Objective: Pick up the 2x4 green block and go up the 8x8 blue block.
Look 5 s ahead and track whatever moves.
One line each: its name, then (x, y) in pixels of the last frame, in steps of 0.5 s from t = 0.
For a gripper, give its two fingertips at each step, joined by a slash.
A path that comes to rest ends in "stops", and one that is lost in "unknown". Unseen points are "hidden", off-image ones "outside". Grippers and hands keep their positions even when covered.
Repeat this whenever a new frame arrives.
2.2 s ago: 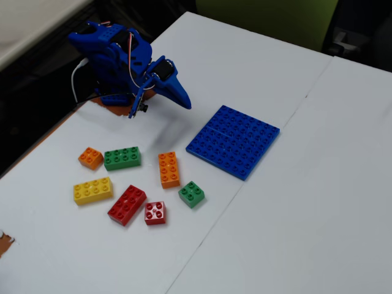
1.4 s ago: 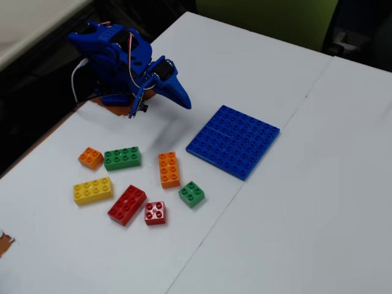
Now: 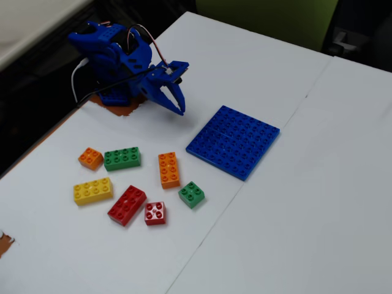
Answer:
green 2x4 block: (123, 158) (123, 158) (123, 158) (123, 158) (123, 158) (122, 158) (132, 144) (157, 111) (189, 96) (221, 110) (233, 117)
gripper: (181, 120)/(181, 120) (150, 104)/(152, 101) (125, 134)/(126, 122) (113, 158)/(118, 145) (120, 169)/(124, 154) (126, 169)/(129, 155) (129, 160)/(130, 150) (159, 121)/(167, 112) (192, 104)/(200, 94) (221, 125)/(232, 116) (232, 130)/(243, 121)

